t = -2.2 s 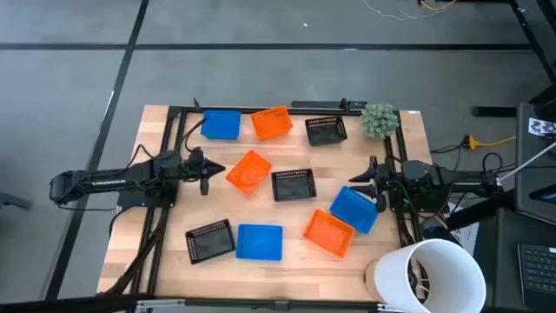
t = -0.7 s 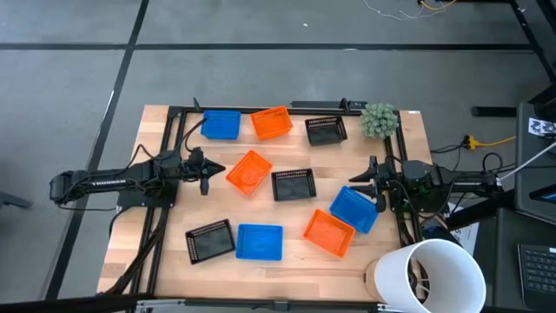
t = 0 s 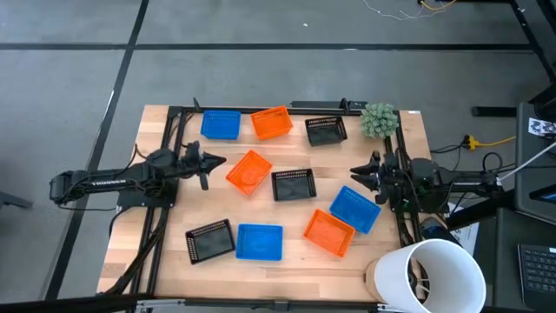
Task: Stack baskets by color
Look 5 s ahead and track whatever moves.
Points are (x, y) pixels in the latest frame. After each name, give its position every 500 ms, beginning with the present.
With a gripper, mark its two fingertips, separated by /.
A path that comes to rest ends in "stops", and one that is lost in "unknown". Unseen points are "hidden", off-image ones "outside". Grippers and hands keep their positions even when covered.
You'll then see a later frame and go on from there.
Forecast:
orange basket: (248, 172) (248, 172) (248, 172) (248, 172) (248, 172) (248, 172) (248, 172) (248, 173) (250, 167) (262, 122) (266, 101)
robot's left gripper: (227, 159)/(227, 159) (226, 156)/(226, 156) (224, 162)/(224, 162) (220, 161)/(220, 163) (226, 155)/(227, 159) (233, 150)/(236, 155) (241, 156)/(245, 160) (241, 162)/(244, 166) (242, 168)/(242, 168) (256, 102)/(256, 102) (263, 92)/(263, 92)
robot's right gripper: (351, 176)/(350, 171) (354, 180)/(351, 174) (360, 178)/(357, 171) (354, 174)/(352, 166) (342, 183)/(341, 176) (341, 176)/(342, 170) stops

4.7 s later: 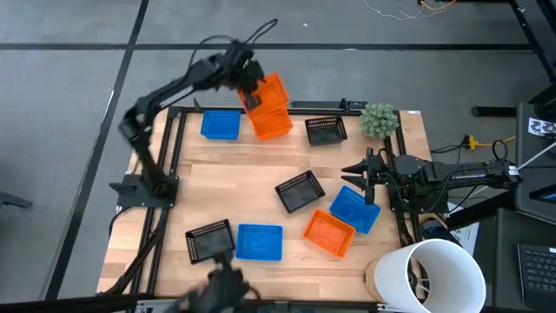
orange basket: (263, 94) (268, 106) (268, 116) (269, 118) stops
robot's left gripper: (259, 85)/(259, 85) (265, 100)/(265, 101) (265, 107)/(265, 107) (266, 113)/(266, 113) (267, 115)/(267, 115) (267, 112)/(268, 116) (267, 107)/(268, 112) (272, 131)/(273, 134) (287, 173)/(286, 179) (289, 172)/(290, 178) (263, 178)/(265, 184)
robot's right gripper: (341, 177)/(342, 171) (341, 178)/(342, 172) (341, 178)/(342, 172) (341, 178)/(342, 172) (341, 178)/(342, 172) (342, 179)/(342, 173) (342, 179)/(342, 173) (342, 179)/(342, 173) (342, 184)/(342, 178) (343, 190)/(343, 184) (344, 190)/(343, 184)

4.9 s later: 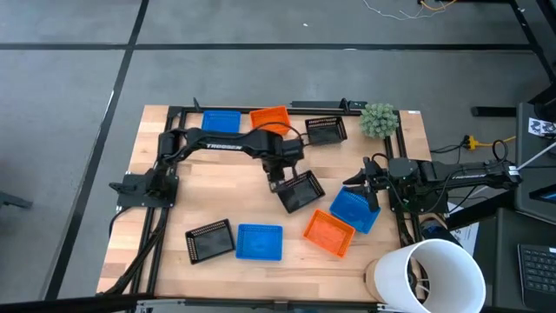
black basket: (300, 191) (310, 188) (319, 185) (320, 181) (321, 180) (321, 180) (321, 180) (314, 160) (311, 129) (320, 119) (325, 126)
robot's left gripper: (275, 172)/(277, 178) (274, 199)/(276, 205) (290, 170)/(293, 175) (253, 159)/(254, 164) (226, 159)/(228, 165) (217, 167)/(220, 172) (216, 165)/(219, 171) (217, 161)/(220, 166) stops
robot's right gripper: (344, 190)/(343, 184) (344, 190)/(343, 184) (344, 190)/(343, 184) (343, 187)/(344, 181) (330, 172)/(330, 165) (314, 167)/(314, 161) (318, 171)/(318, 165) (313, 159)/(313, 159) (319, 104)/(319, 104) (326, 107)/(326, 107) (328, 115)/(328, 115)

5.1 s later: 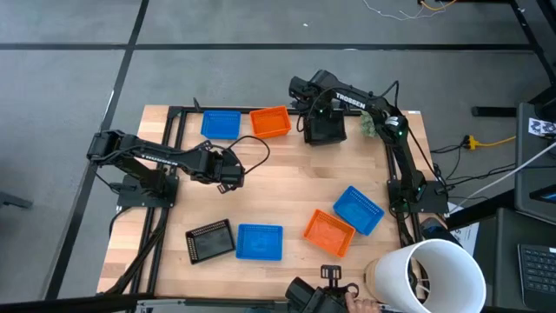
black basket: (325, 127) (319, 133) (317, 135) (318, 132) (317, 132) (315, 135) stops
black basket: (325, 131) (319, 137) (317, 137) (318, 134) (317, 134) (315, 137) stops
blue basket: (359, 210) (359, 210) (359, 210) (359, 210) (359, 210) (359, 210) (359, 210) (359, 210) (359, 210) (345, 197) (329, 190)
robot's right gripper: (327, 117)/(327, 117) (320, 124)/(320, 122) (320, 126)/(319, 121) (319, 121)/(319, 120) (318, 120)/(318, 119) (315, 126)/(315, 125) (319, 127)/(319, 122) (317, 152)/(318, 147) (355, 192)/(358, 189) (346, 202)/(346, 202) (331, 201)/(331, 201)

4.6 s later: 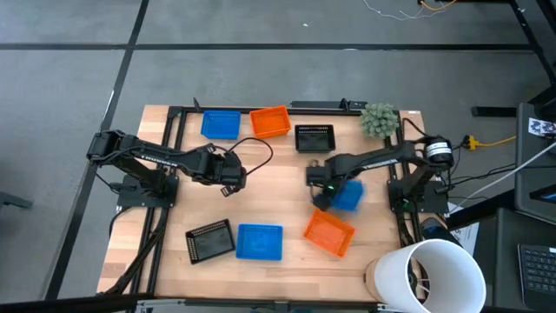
blue basket: (341, 193) (326, 190) (310, 186) (295, 183) (268, 183) (262, 183) stops
orange basket: (329, 233) (330, 223) (332, 212) (333, 202) (305, 183) (300, 179) stops
black basket: (210, 241) (210, 241) (210, 241) (210, 241) (210, 241) (210, 241) (210, 241) (210, 238) (210, 235) (210, 232) (239, 203)
robot's left gripper: (225, 163)/(228, 169) (226, 163)/(229, 169) (226, 163)/(229, 169) (226, 163)/(230, 168) (226, 163)/(230, 168) (226, 163)/(229, 169) (213, 200)/(215, 205) (198, 224)/(200, 230) (197, 227)/(200, 233) (196, 225)/(197, 228) (201, 208)/(201, 208)
robot's right gripper: (328, 195)/(328, 195) (339, 213)/(339, 213) (328, 238)/(328, 238) (326, 193)/(326, 193) (286, 180)/(286, 180) (286, 198)/(286, 198) (307, 179)/(307, 179) (317, 180)/(318, 180) (317, 180)/(317, 180) (318, 180)/(318, 180) (322, 163)/(322, 162)

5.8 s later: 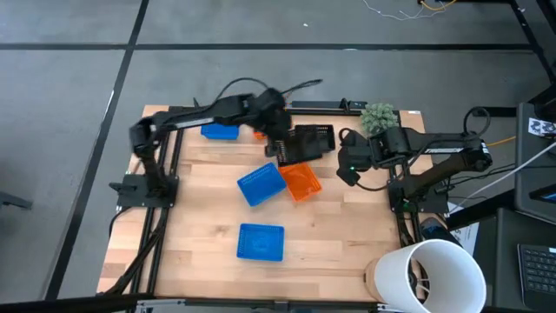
orange basket: (300, 179) (300, 179) (300, 179) (300, 179) (300, 179) (300, 179) (300, 179) (300, 179) (300, 179) (302, 182) (308, 190)
black basket: (298, 146) (307, 138) (313, 127) (313, 133) stops
robot's left gripper: (287, 136)/(287, 136) (312, 125)/(312, 125) (306, 118)/(306, 118) (306, 120)/(306, 120) (305, 119)/(305, 123) (263, 120)/(264, 124) (214, 135)/(216, 139) (213, 152)/(215, 155) stops
robot's right gripper: (353, 155)/(354, 154) (353, 160)/(353, 160) (354, 163)/(354, 162) (354, 162)/(355, 162) (354, 162)/(355, 162) (348, 163)/(348, 163) (310, 175)/(310, 175) (305, 189)/(305, 188) (307, 206)/(306, 200) (310, 203)/(308, 195) (315, 214)/(315, 213)

